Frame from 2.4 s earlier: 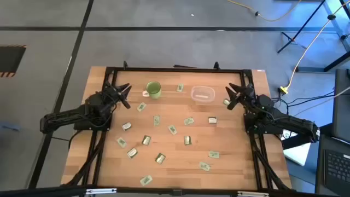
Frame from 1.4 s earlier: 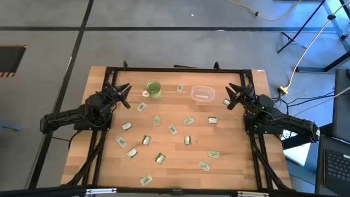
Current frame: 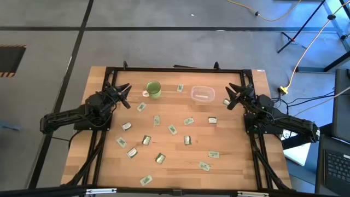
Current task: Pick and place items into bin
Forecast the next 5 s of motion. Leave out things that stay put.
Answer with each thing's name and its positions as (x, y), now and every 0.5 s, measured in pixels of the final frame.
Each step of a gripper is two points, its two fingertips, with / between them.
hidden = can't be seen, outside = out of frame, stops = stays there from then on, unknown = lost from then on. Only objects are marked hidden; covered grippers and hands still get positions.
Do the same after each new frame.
robot's right gripper: (225, 87)/(229, 84) (225, 87)/(229, 84) (226, 87)/(229, 84) (228, 84)/(232, 81) (225, 91)/(230, 89) (224, 95)/(229, 94) (224, 99)/(227, 99) (225, 100)/(227, 100) (225, 102)/(228, 102) (226, 102)/(227, 102) (218, 89)/(218, 89)

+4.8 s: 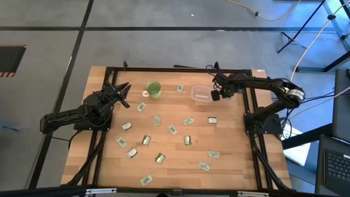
small green and white packet: (227, 97) hidden hidden hidden hidden (201, 96) (201, 96) (201, 96) (201, 96) hidden hidden
robot's right gripper: (225, 96)/(225, 96) (203, 87)/(203, 86) (201, 92)/(201, 92) (197, 89)/(199, 87) (198, 97)/(200, 93) (213, 118)/(216, 115) (215, 123)/(217, 120) (215, 123)/(215, 123) (214, 121)/(214, 121) (204, 100)/(204, 100) (205, 95)/(205, 95)

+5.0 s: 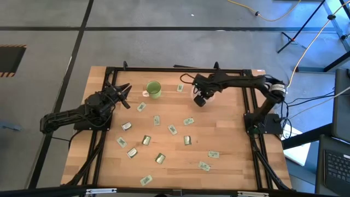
flat pale green packet: (189, 121) (189, 121) (189, 121) (189, 121) (189, 121) (189, 121) (189, 121) (188, 120) (188, 119) (188, 118) (193, 109)
robot's right gripper: (205, 95)/(205, 95) (205, 97)/(205, 96) (203, 92)/(205, 90) (182, 83)/(184, 80) (189, 87)/(190, 86) (193, 109)/(193, 107) (192, 119)/(192, 117) (191, 120)/(191, 118) (193, 120)/(193, 119) (192, 119)/(192, 119) (199, 98)/(199, 98)

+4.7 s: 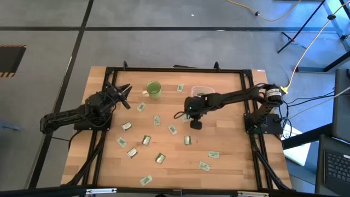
flat pale green packet: (188, 118) (196, 103) (201, 94) (202, 95) (203, 95) (203, 96) (203, 96) (203, 96) (203, 96) (203, 96) hidden
robot's right gripper: (191, 116)/(191, 115) (204, 91)/(204, 91) (207, 94)/(207, 94) (206, 94)/(207, 93) (202, 106)/(204, 103) (205, 132)/(206, 129) (212, 149)/(213, 146) (217, 155)/(218, 152) (220, 155)/(220, 154) (212, 142)/(212, 142) (208, 102)/(208, 102)

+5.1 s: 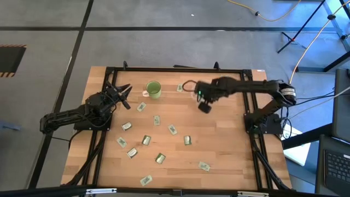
robot's right gripper: (207, 98)/(207, 98) (205, 93)/(205, 93) (203, 94)/(204, 92) (204, 98)/(205, 95) (200, 140)/(200, 136) (202, 166)/(202, 165) (207, 170)/(207, 169) (207, 171)/(209, 167) (205, 177)/(206, 171) (208, 172)/(209, 168) (208, 169)/(209, 165)

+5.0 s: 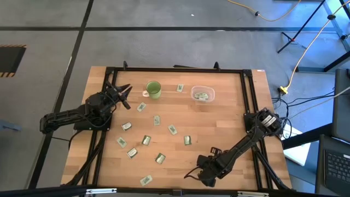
robot's right gripper: (208, 169)/(209, 164) (209, 167)/(209, 165) (210, 147)/(210, 146) (200, 102)/(200, 102) (207, 93)/(207, 93) (207, 97)/(208, 95) (190, 84)/(191, 82) (182, 86)/(183, 83) (181, 88)/(182, 85) stops

